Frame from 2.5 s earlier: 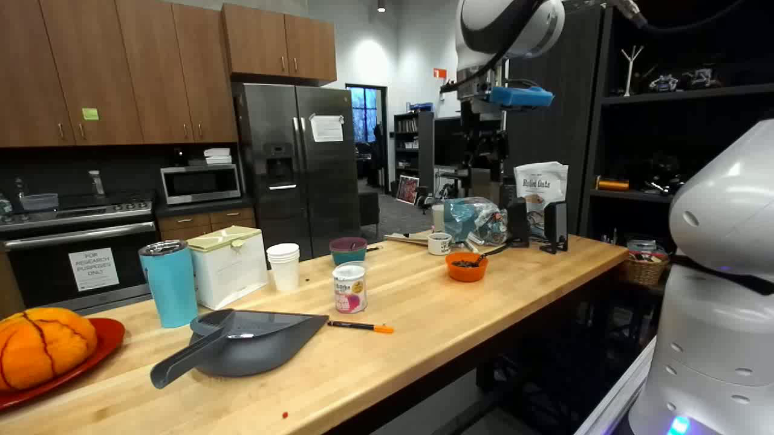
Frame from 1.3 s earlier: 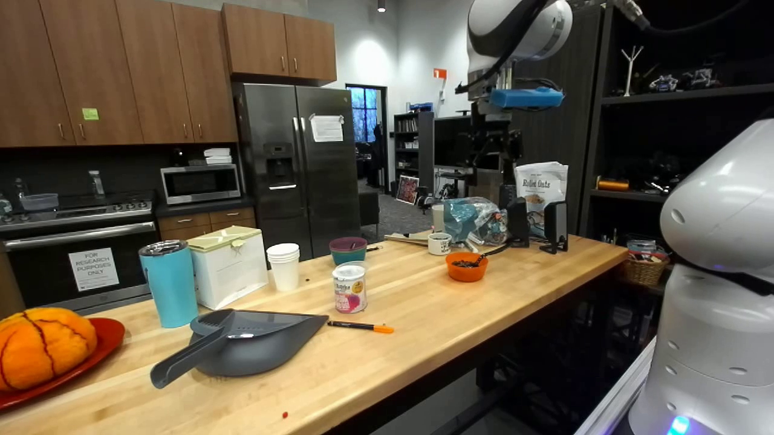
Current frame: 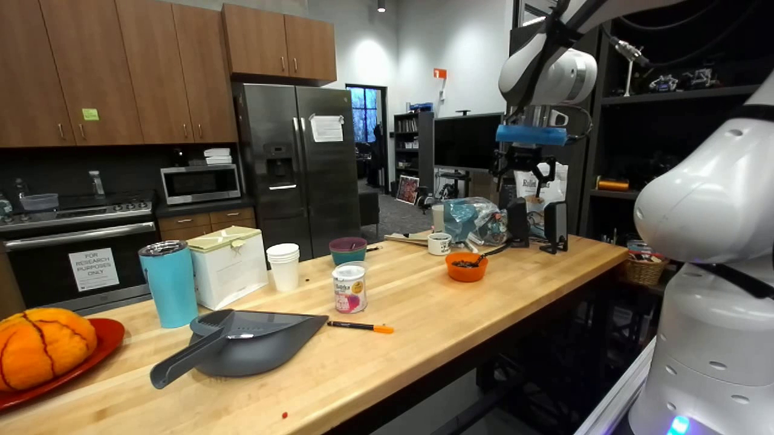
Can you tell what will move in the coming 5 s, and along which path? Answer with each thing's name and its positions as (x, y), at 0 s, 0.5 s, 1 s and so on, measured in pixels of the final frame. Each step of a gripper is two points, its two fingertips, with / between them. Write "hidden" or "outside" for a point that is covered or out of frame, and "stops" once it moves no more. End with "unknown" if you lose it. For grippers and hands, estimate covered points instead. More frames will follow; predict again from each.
gripper: (536, 198)/(500, 193) (558, 216)/(524, 212) (561, 216)/(527, 213) (557, 217)/(523, 213) (476, 230)/(448, 215) (464, 234)/(437, 217) (463, 233)/(436, 217) (467, 234)/(440, 218) (491, 229)/(465, 213) (490, 231)/(467, 214) (491, 240)/(470, 223)

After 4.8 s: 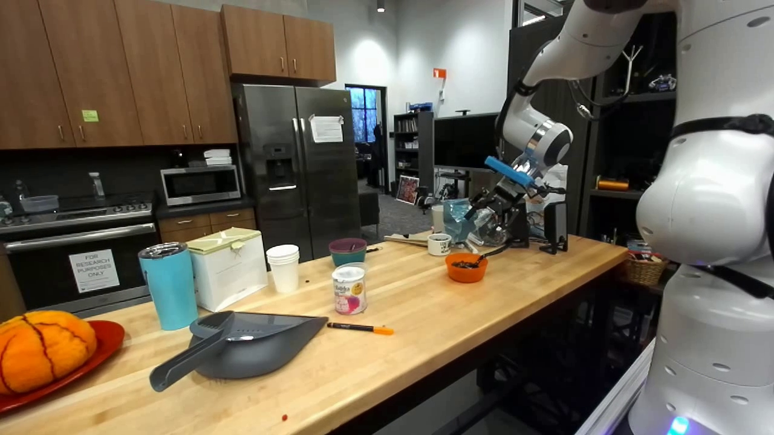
gripper: (488, 237)/(466, 220) (497, 241)/(477, 225) (500, 244)/(480, 231) (498, 246)/(478, 233) (497, 252)/(477, 240) (497, 256)/(477, 245) (493, 258)/(478, 249) (487, 258)/(482, 256) (486, 258)/(482, 255) (489, 250)/(484, 247) (489, 233)/(484, 230)

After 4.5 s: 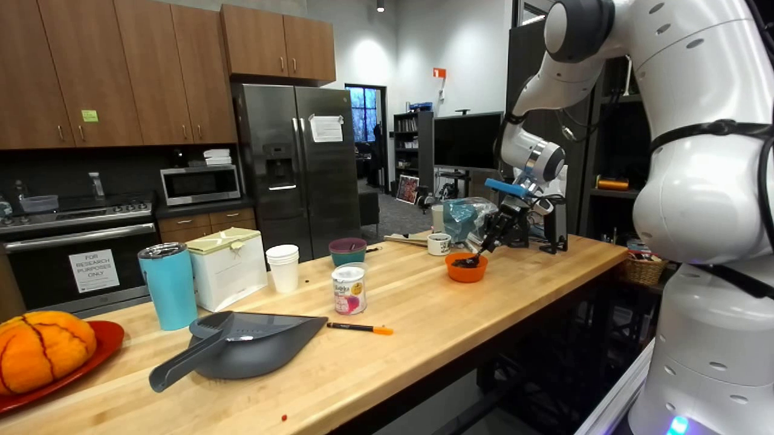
black spoon: (475, 256) (475, 247) (475, 238) (476, 235) (476, 244) (472, 243) (472, 239) (472, 242) (475, 245) (477, 251) (473, 257)
gripper: (489, 251)/(484, 248) (489, 234)/(483, 231) (488, 220)/(482, 217) (488, 223)/(482, 220) (486, 231)/(480, 228) (480, 227)/(473, 225) (478, 220)/(472, 219) (477, 224)/(470, 222) (480, 228)/(473, 227) (482, 237)/(475, 236) (480, 248)/(473, 247)

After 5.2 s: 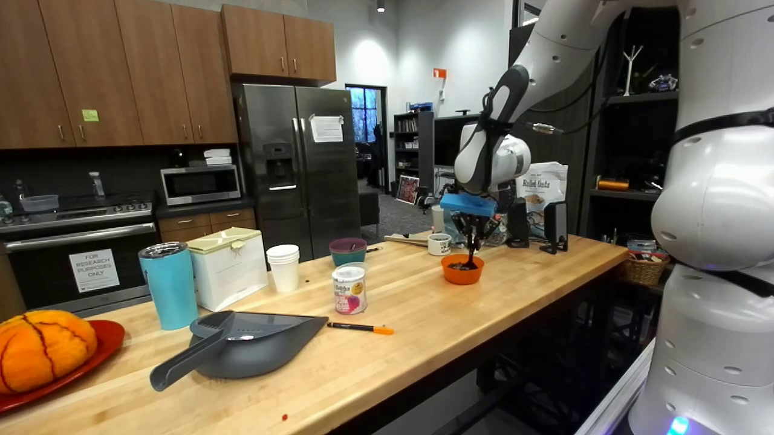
black spoon: (470, 259) (458, 258) (447, 254) (449, 257) (452, 261) (449, 255) (445, 247) (437, 233) (427, 217) (419, 201) (410, 195)
gripper: (477, 249)/(470, 248) (466, 249)/(459, 246) (458, 244)/(451, 241) (458, 252)/(452, 248) (462, 258)/(456, 254) (459, 251)/(453, 248) (453, 244)/(447, 240) (445, 231)/(439, 227) (436, 215)/(431, 211) (426, 203)/(421, 200) (416, 192)/(411, 188)

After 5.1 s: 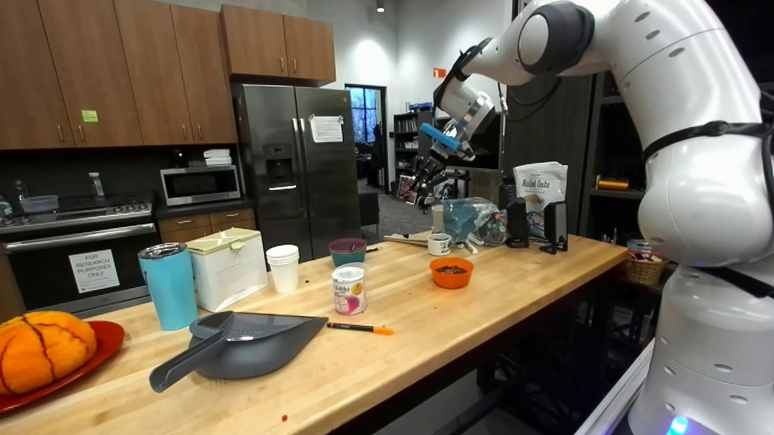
black spoon: (409, 195) (408, 199) (410, 208) (408, 225) (406, 241) (410, 247) (420, 245) (436, 227) (443, 224) (446, 228) (449, 232)
gripper: (415, 192)/(411, 189) (415, 201)/(410, 198) (418, 208)/(413, 205) (416, 224)/(411, 221) (414, 241)/(409, 238) (414, 248)/(409, 245) (430, 244)/(424, 241) (445, 226)/(440, 223) (452, 223)/(446, 220) (458, 229)/(452, 226) (459, 231)/(454, 227)

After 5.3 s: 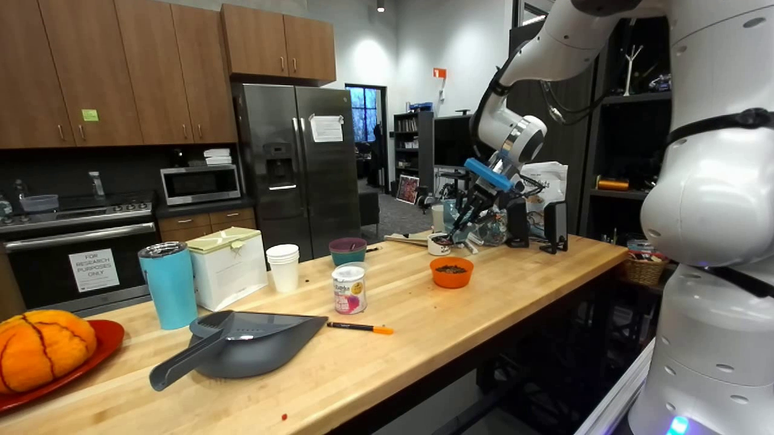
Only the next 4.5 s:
black spoon: (451, 234) (450, 236) (450, 235) (449, 240) (447, 246) (443, 247) (436, 242) (435, 242) (437, 242) (440, 236)
gripper: (460, 232)/(455, 228) (459, 232)/(454, 227) (458, 232)/(453, 227) (461, 233)/(456, 228) (460, 242)/(455, 238) (450, 242)/(445, 237) (445, 237)/(440, 231) (444, 236)/(439, 230) stops

